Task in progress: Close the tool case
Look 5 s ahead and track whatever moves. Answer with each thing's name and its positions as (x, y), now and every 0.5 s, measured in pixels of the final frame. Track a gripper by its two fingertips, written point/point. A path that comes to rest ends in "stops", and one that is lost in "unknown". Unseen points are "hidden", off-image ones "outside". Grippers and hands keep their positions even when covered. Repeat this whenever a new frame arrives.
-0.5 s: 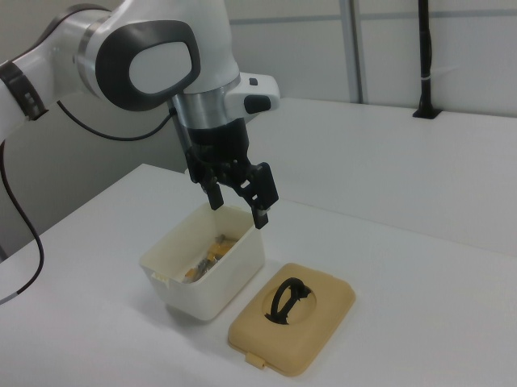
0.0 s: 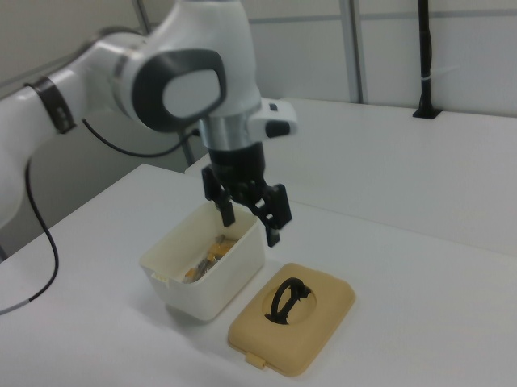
tan lid with black handle: (292, 318) (292, 318) (292, 318) (292, 318) (292, 317) (292, 316) (293, 315) (277, 292) (256, 262) (234, 237) (206, 234)
gripper: (272, 242)/(232, 225) (295, 263)/(258, 245) (306, 292)/(272, 275) (298, 302)/(269, 288) (300, 298)/(276, 286) (291, 291)/(283, 286) (296, 289)/(293, 287) (295, 255)/(291, 253) (272, 219)/(268, 218) (231, 205)/(228, 204) (205, 205)/(201, 204)

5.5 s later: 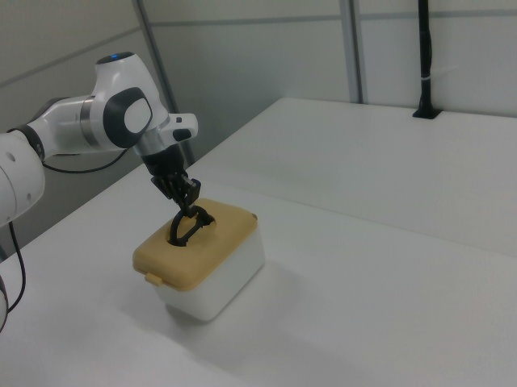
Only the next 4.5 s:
gripper: (193, 215)/(190, 214) (203, 218)/(187, 212) (203, 212)/(178, 205) (208, 205)/(180, 198) (247, 211)/(214, 200) (256, 213)/(220, 202) (260, 219)/(225, 207) (265, 220)/(230, 208) stops

